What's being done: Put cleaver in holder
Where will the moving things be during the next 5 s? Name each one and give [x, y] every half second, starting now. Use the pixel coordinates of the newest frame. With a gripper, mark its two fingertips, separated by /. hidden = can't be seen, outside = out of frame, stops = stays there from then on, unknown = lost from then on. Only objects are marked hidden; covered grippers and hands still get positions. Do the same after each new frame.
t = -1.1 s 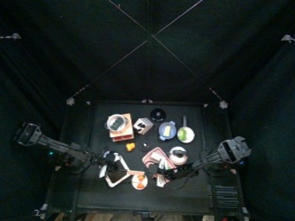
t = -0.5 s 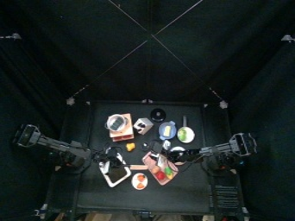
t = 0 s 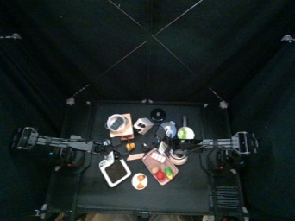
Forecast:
toy cleaver with pinkish blade: [133, 157] [127, 140] [127, 130] [128, 123] [131, 124] [133, 124] [134, 124] [134, 124] [135, 125] [136, 125] [137, 126]
left gripper: [125, 159]/[125, 157] [121, 142]/[120, 139] [123, 133]/[122, 130] [125, 126]/[124, 123] [128, 126]/[127, 124] [129, 125]/[128, 123] [130, 125]/[129, 122] [130, 125]/[130, 122] [131, 125]/[130, 122] [132, 124]/[132, 122] [134, 124]/[134, 122]
right gripper: [152, 144]/[152, 143] [156, 129]/[157, 127] [154, 125]/[154, 123] [152, 122]/[152, 120] [151, 123]/[152, 120] [151, 123]/[152, 120] [151, 123]/[152, 120] [150, 123]/[151, 120] [149, 123]/[150, 120] stops

